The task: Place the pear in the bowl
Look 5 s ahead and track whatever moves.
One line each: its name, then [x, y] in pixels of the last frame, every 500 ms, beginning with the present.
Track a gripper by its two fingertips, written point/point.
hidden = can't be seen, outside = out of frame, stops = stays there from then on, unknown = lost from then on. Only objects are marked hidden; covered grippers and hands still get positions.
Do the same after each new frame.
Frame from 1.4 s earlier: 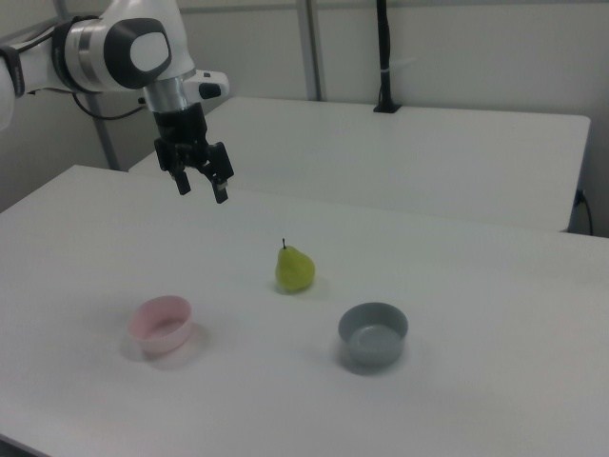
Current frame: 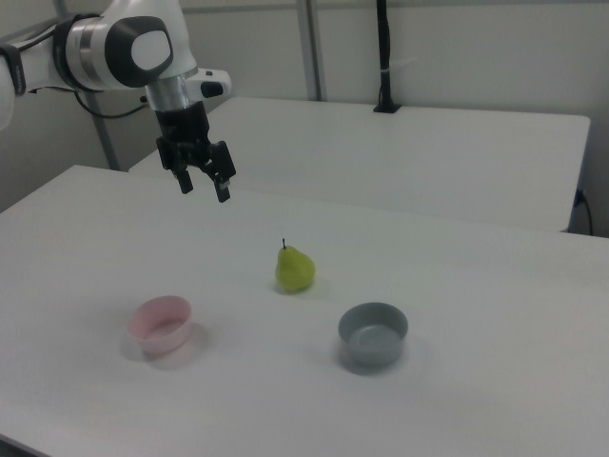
gripper: [225, 201]/[191, 193] [225, 201]/[191, 193] [224, 201]/[190, 193] [226, 200]/[190, 194] [250, 207]/[211, 204] [287, 231]/[249, 229] [301, 251]/[265, 248] [307, 259]/[272, 257] [309, 264]/[281, 264] [306, 260]/[285, 260] [306, 260]/[285, 260]

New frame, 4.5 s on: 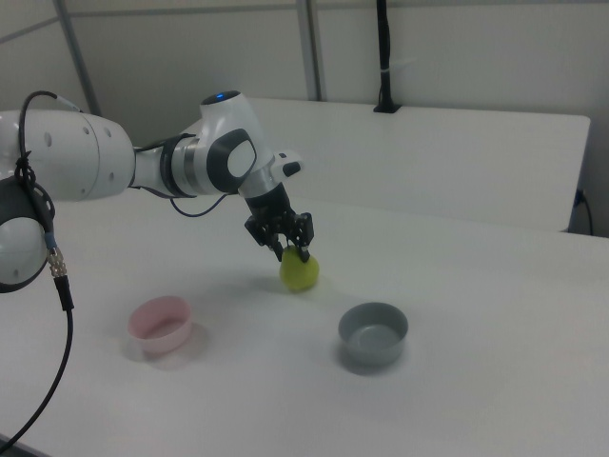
green pear: [299, 268] [298, 268] [292, 265] [279, 256] [239, 256] [197, 264] [181, 282] [164, 300] [155, 311] [154, 315] [153, 319]
gripper: [306, 260]/[285, 260] [306, 260]/[285, 260] [303, 255]/[282, 256] [295, 248]/[275, 249] [246, 241]/[224, 243] [191, 254]/[168, 257] [161, 285]/[138, 289] [161, 295]/[138, 299] [167, 295]/[138, 299] [171, 275]/[130, 281] [184, 226]/[145, 227]

